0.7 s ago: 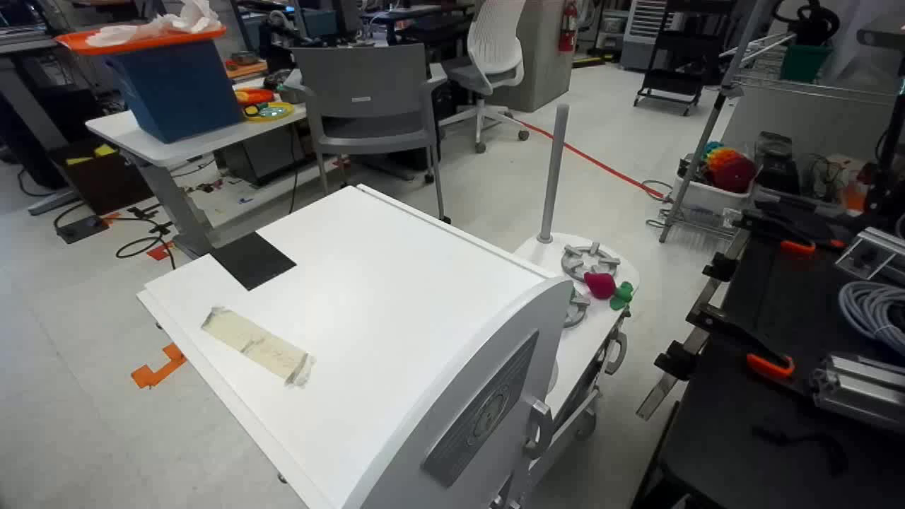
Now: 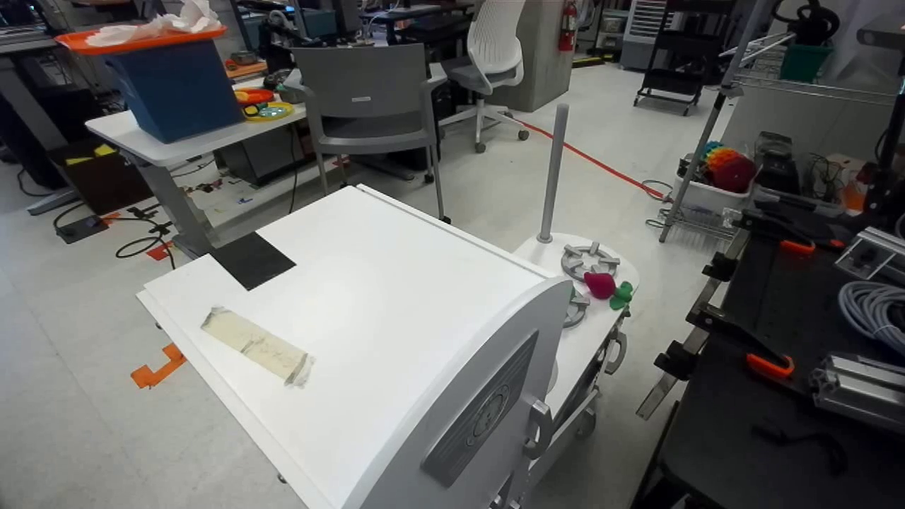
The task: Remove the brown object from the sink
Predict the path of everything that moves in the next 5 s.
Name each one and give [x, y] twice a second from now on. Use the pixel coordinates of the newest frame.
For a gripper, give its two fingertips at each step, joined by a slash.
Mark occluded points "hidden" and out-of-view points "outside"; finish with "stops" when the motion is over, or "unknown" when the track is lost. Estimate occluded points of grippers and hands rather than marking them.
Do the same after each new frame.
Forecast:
gripper: outside outside/[779, 16] [664, 131]/[653, 160] [598, 218]/[592, 249] [566, 253]/[565, 283] [541, 302]/[536, 332] [532, 335]/[526, 368] [519, 355]/[514, 390] [515, 356]/[510, 391] [519, 359]/[518, 381] [516, 358]/[516, 368]

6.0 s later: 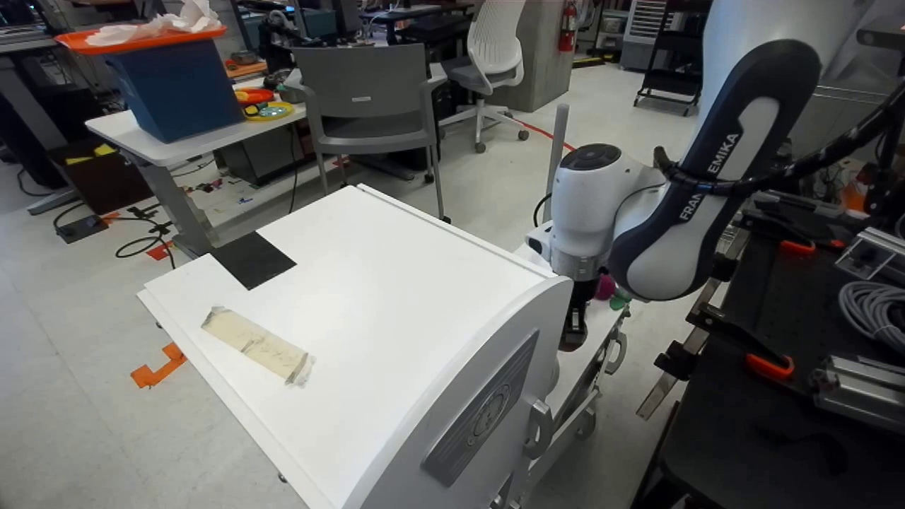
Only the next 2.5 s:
brown round object: [568, 335] [581, 307] [585, 317] [586, 324] [590, 324] [595, 322]
gripper: [568, 330]/[569, 339] [585, 303]/[584, 311] [589, 316]/[589, 324] [590, 316]/[591, 330] [586, 305]/[590, 338] [592, 296]/[594, 333]

